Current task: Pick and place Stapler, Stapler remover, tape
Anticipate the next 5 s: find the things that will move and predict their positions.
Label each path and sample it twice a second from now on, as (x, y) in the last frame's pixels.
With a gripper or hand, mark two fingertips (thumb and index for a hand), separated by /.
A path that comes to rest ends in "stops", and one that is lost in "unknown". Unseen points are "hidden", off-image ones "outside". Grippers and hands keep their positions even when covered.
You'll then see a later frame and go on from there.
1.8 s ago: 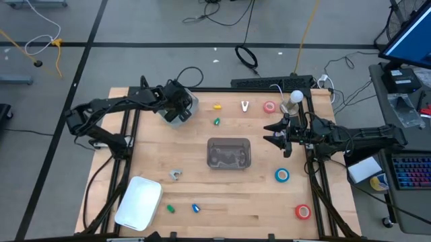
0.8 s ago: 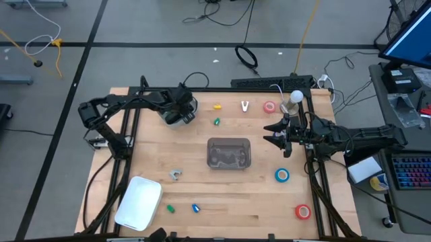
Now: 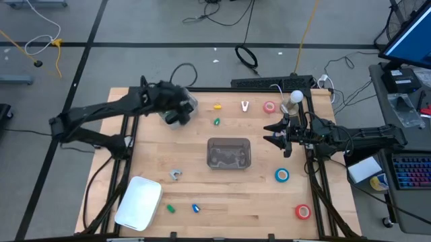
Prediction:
robot's left gripper: (190, 100)/(194, 107) (182, 144)/(181, 153) (184, 165)/(182, 174) (187, 186)/(183, 195) (179, 202)/(174, 209) (177, 207)/(171, 214) (176, 205)/(170, 211) (176, 204)/(170, 211) (177, 207)/(171, 213) (177, 207)/(171, 213) (175, 208)/(173, 210)

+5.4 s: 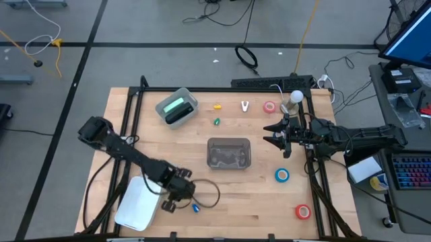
robot's left gripper: (186, 194)/(185, 197) (197, 125)/(198, 127) (173, 102)/(175, 105) (167, 108)/(169, 110) (164, 110)/(166, 112) (163, 108)/(165, 111) (162, 105)/(167, 112) (180, 127)/(182, 134) (201, 171)/(197, 180) (204, 197)/(199, 205) (202, 204)/(196, 212)

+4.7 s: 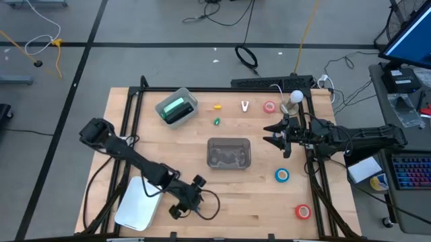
robot's left gripper: (203, 202)/(197, 210) (201, 206)/(194, 212) (202, 208)/(195, 214) (200, 208)/(197, 212) (204, 198)/(203, 201) (195, 150)/(196, 153) (179, 108)/(181, 110) (166, 103)/(168, 105) (166, 108)/(167, 110) stops

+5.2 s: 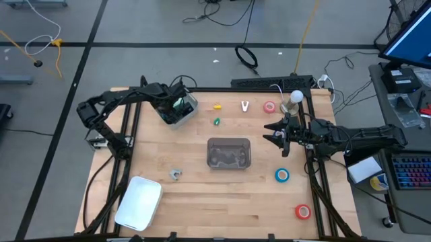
human hand: outside outside outside (200, 237)/(202, 227) (201, 237)/(203, 227) (201, 236)/(203, 226) (198, 238)/(200, 229) (199, 239)/(201, 230) (198, 240)/(200, 231) (194, 239)/(197, 229) (191, 238)/(194, 228)
robot's left gripper: (163, 109)/(168, 113) (196, 92)/(199, 98) (217, 98)/(217, 105) (221, 96)/(221, 102) (220, 102)/(219, 107) (219, 103)/(219, 109) (217, 107)/(216, 112) (216, 108)/(216, 111) (216, 108)/(216, 110) (217, 97)/(218, 99) (216, 94)/(216, 95)

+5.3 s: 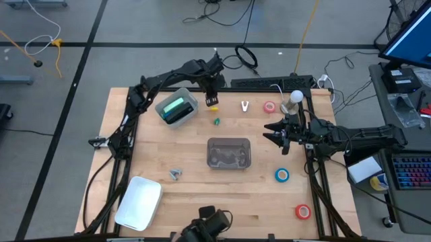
human hand: (189, 237)/(192, 227) (191, 238)/(194, 227) (194, 238)/(197, 227) (197, 238)/(199, 228) (194, 240)/(196, 231) (174, 240)/(174, 231) (151, 234)/(154, 222) (149, 232)/(153, 219) (153, 233)/(157, 221) stops
robot's left gripper: (215, 94)/(216, 98) (214, 102)/(213, 111) (216, 105)/(214, 114) (214, 108)/(214, 113) (213, 108)/(213, 110) (197, 92)/(198, 95) (176, 90)/(177, 92) (179, 91)/(179, 93) (181, 92)/(181, 95) (185, 98)/(185, 100) (184, 96)/(184, 98)

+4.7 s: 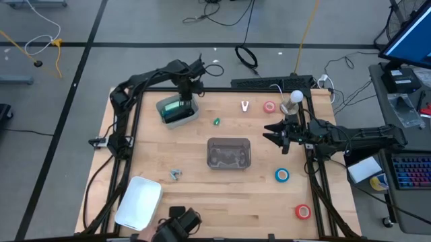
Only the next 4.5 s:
translucent grey plastic tub: (177, 110) (178, 110) (178, 110) (178, 110) (178, 110) (179, 110) (179, 109) (180, 107) (182, 102) (186, 98)
mint green stapler: (175, 105) (175, 105) (175, 105) (175, 105) (175, 105) (175, 105) (176, 105) (176, 105) hidden (185, 93)
black stapler: (179, 115) (180, 115) (180, 115) (181, 115) (181, 115) (181, 115) (181, 114) (181, 112) (182, 107) (185, 104)
robot's left gripper: (187, 97)/(187, 100) (184, 96)/(184, 98) (185, 94)/(186, 100) (190, 97)/(193, 103) (216, 111)/(220, 117) (217, 115)/(222, 120) (216, 114)/(222, 118) (214, 120)/(219, 124) (213, 121)/(218, 125) (216, 124)/(218, 125)

